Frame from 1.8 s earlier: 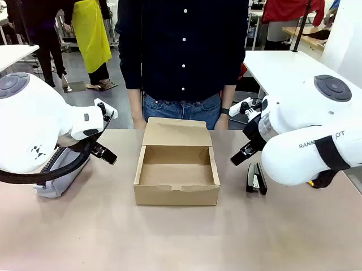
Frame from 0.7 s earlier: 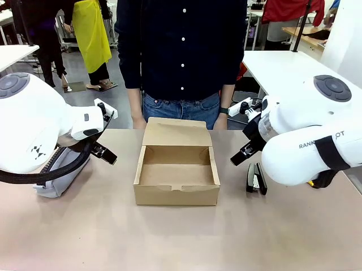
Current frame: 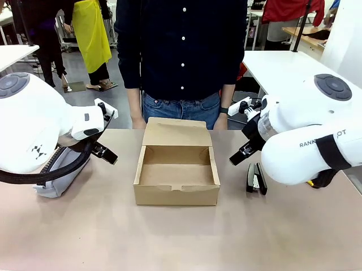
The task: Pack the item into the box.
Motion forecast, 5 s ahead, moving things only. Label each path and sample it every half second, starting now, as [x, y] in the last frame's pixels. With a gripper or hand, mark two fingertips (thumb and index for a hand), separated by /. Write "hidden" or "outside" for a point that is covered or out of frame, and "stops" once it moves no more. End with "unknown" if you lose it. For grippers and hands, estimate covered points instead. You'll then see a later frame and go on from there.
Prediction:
hand on the left: [145, 132]/[140, 140] [145, 131]/[141, 140] [146, 131]/[141, 140] [141, 128]/[134, 137] [129, 121]/[114, 131] [116, 114]/[94, 125] [110, 111]/[84, 122] [112, 111]/[86, 123] stops
robot's left gripper: [115, 162]/[95, 150] [108, 142]/[89, 136] [12, 124]/[19, 133] outside outside outside outside [45, 111]/[35, 129] [56, 126]/[34, 131] [42, 133]/[18, 130] [46, 141]/[22, 139]
robot's right gripper: [250, 148]/[232, 161] [270, 141]/[249, 147] outside/[353, 109] outside outside outside stops

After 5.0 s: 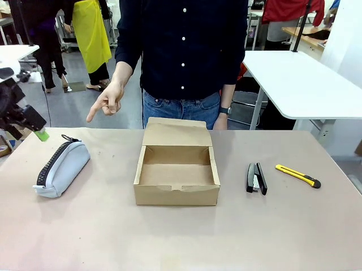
light blue zippered pencil case: [62, 168] [62, 168] [62, 168] [62, 168] [61, 169] [58, 168] [53, 165] [42, 154] [30, 142] [49, 136] [111, 139]
hand on the left: [113, 110]/[88, 121] [113, 110]/[89, 122] [113, 110]/[89, 122] [113, 110]/[89, 122] [113, 110]/[90, 122] [110, 110]/[88, 123] [109, 112]/[89, 124] [115, 119]/[101, 130] [121, 127]/[113, 136] [123, 130]/[119, 139] [118, 128]/[115, 137]
hand on the right: [214, 131]/[218, 139] [214, 131]/[218, 139] [214, 131]/[218, 139] [214, 131]/[218, 139] [213, 131]/[217, 139] [210, 131]/[215, 139] [207, 131]/[212, 139] [205, 131]/[210, 140] [203, 131]/[207, 140] stops
robot's left gripper: [46, 141]/[22, 139] [65, 163]/[42, 161] [71, 168]/[48, 167] [64, 171]/[56, 171] [61, 171]/[60, 171] [62, 171]/[60, 171] [50, 165]/[48, 165] [12, 135]/[11, 135] [16, 138]/[14, 137] [28, 142]/[27, 141] [105, 142]/[105, 140]

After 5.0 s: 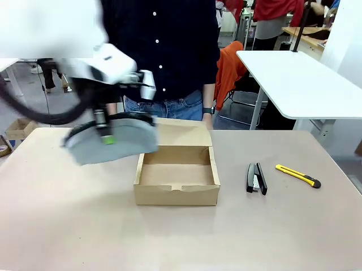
light blue zippered pencil case: [111, 139] [150, 136] [177, 142] [182, 160] [178, 173] stops
hand on the left: [118, 128]/[115, 137] [129, 128]/[125, 137] [140, 128]/[136, 137] [149, 127]/[145, 136] [150, 126]/[146, 135] [150, 126]/[146, 135] [150, 127]/[146, 136] [150, 127]/[145, 136] [149, 128]/[145, 137] [150, 129]/[145, 138] [149, 120]/[144, 128]
hand on the right: [202, 130]/[206, 139] [208, 130]/[213, 139] [215, 130]/[220, 138] [222, 130]/[226, 138] [218, 130]/[223, 138] [217, 130]/[222, 139] [217, 131]/[222, 139] [217, 131]/[222, 139] [216, 131]/[221, 139] [214, 131]/[219, 139] [213, 122]/[219, 129]
robot's left gripper: [105, 142]/[105, 140] [167, 128]/[167, 127] [172, 133]/[172, 131] [180, 160]/[180, 158] [176, 172]/[176, 171] [174, 176]/[176, 167] [174, 177]/[176, 165] [174, 176]/[178, 156] [142, 149]/[144, 128] [24, 150]/[35, 142] outside/[3, 160]

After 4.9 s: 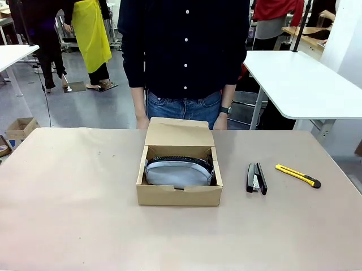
hand on the left: [149, 129]/[144, 138] [150, 84]/[143, 89] [150, 38]/[142, 40] [157, 45]/[148, 47] [171, 137]/[161, 146] [172, 139]/[163, 149] [166, 135]/[158, 145] [153, 129]/[147, 138] [142, 130]/[137, 138] [132, 131]/[127, 140] [127, 132]/[122, 140]
hand on the right: [213, 131]/[218, 139] [213, 85]/[222, 90] [214, 38]/[225, 40] [203, 43]/[217, 47] [182, 132]/[194, 148] [181, 136]/[192, 151] [189, 134]/[199, 147] [204, 129]/[210, 140] [205, 130]/[209, 139] [198, 131]/[202, 140] [201, 133]/[205, 142]
robot's left gripper: outside outside/[10, 151] outside/[7, 153] outside/[7, 153] outside/[7, 153] outside/[10, 153] [87, 112]/[91, 131] [106, 99]/[107, 123] [111, 101]/[112, 125] [126, 108]/[122, 129] [140, 113]/[136, 133]
robot's right gripper: outside outside outside outside outside outside [349, 136]/[350, 110] [277, 143]/[274, 120] [291, 139]/[288, 116] [249, 152]/[240, 134] [217, 154]/[210, 138]

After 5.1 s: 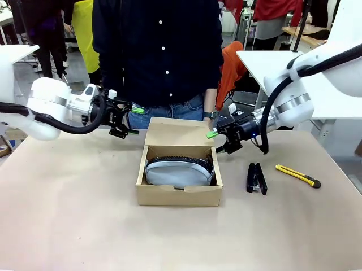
cardboard box with hinged lid: [179, 165] [179, 165] [179, 165] [180, 156] [180, 150] [180, 150] [180, 150] [180, 155] [180, 162] [179, 168] [179, 174]
hand on the left: [126, 132]/[122, 140] [127, 130]/[123, 139] [137, 129]/[133, 138] [147, 128]/[143, 137] [150, 128]/[147, 137] stops
hand on the right: [201, 133]/[205, 142] [200, 132]/[204, 140] [213, 130]/[217, 138] [218, 130]/[223, 138] stops
robot's left gripper: [144, 114]/[140, 133] [153, 117]/[148, 136] [158, 119]/[154, 138] [161, 108]/[158, 127] [161, 105]/[159, 123] [162, 106]/[159, 123] [161, 108]/[159, 122] [157, 119]/[159, 125] [154, 130]/[159, 133] [150, 132]/[156, 134] [114, 125]/[123, 125]
robot's right gripper: [214, 153]/[207, 138] [206, 146]/[202, 128] [204, 141]/[200, 123] [206, 130]/[203, 112] [210, 125]/[208, 107] [210, 126]/[208, 109] [210, 123]/[206, 111] [209, 121]/[206, 117] [206, 131]/[206, 129] [208, 133]/[208, 132] [243, 126]/[243, 125]

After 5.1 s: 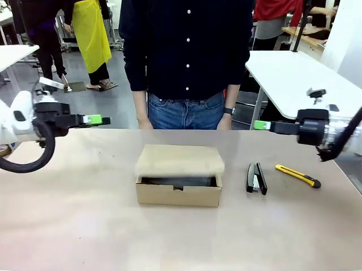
cardboard box with hinged lid: [179, 176] [179, 176] [179, 176] [179, 176] [179, 176] [179, 176] [179, 176] [179, 176] [179, 176] [178, 176] [183, 155]
hand on the left: [153, 130]/[148, 138] [153, 130]/[148, 138] [154, 130]/[149, 138] [155, 130]/[150, 138] [155, 130]/[150, 138] [154, 130]/[149, 138] [153, 130]/[148, 139] [151, 132]/[147, 142] [149, 134]/[145, 147] [147, 136]/[144, 153] [170, 112]/[163, 122]
hand on the right: [217, 130]/[222, 139] [216, 130]/[221, 139] [215, 130]/[220, 139] [216, 130]/[221, 139] [216, 130]/[221, 139] [215, 131]/[221, 139] [215, 131]/[220, 139] [217, 134]/[220, 144] [219, 140]/[221, 152] [222, 146]/[222, 160] [232, 133]/[233, 149]
robot's left gripper: [106, 122]/[114, 122] [113, 114]/[120, 111] [160, 134]/[161, 125] [162, 161]/[166, 150] [158, 169]/[163, 156] [141, 150]/[146, 139] [93, 138]/[97, 139] [99, 140]/[103, 140] stops
robot's right gripper: [252, 125]/[252, 124] [250, 121]/[250, 121] [209, 134]/[204, 142] [199, 152]/[195, 163] [198, 156]/[197, 169] [224, 136]/[221, 145] [284, 133]/[284, 123] [279, 134]/[279, 124] stops

